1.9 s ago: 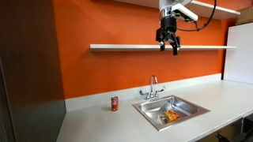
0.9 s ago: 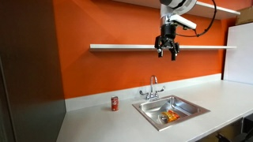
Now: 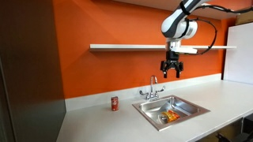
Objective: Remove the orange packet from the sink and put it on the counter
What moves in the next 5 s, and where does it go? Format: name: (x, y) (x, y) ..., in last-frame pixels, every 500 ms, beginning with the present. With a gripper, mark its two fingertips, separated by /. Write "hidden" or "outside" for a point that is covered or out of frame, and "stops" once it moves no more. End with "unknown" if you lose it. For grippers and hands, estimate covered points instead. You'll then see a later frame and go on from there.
gripper: (177, 78)/(166, 78) (179, 89)/(168, 89) (180, 99)/(170, 100) (178, 104)/(168, 105) (177, 107)/(167, 108) (176, 110)/(167, 110) (175, 111)/(166, 112) (175, 112)/(166, 112) (175, 112)/(165, 113) (174, 114)/(167, 114) (174, 115)/(167, 115)

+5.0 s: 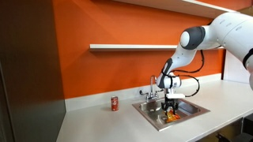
orange snack packet: (172, 116) (171, 116) (170, 115) (169, 113) (170, 111) (170, 110) (171, 110) (167, 106) (161, 103) (153, 108) (143, 115)
gripper: (174, 115)/(167, 115) (171, 115)/(169, 115) (170, 115)/(169, 115) (169, 112)/(168, 112) (168, 110)/(167, 110) (169, 109)/(168, 109) (170, 109)/(169, 109) (167, 105)/(166, 105) (160, 102)/(159, 102) (151, 106)/(151, 106) (142, 113)/(141, 114)

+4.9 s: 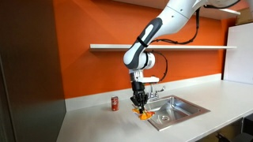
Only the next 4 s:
orange snack packet: (144, 114) (141, 118) (138, 122) (135, 125) stops
gripper: (143, 112)/(142, 113) (138, 119)/(137, 119) (136, 122)/(134, 122) (137, 118)/(130, 120) (137, 109)/(128, 112) (142, 106)/(133, 109) (154, 103)/(143, 105) (167, 94)/(156, 96) (171, 92)/(159, 93)

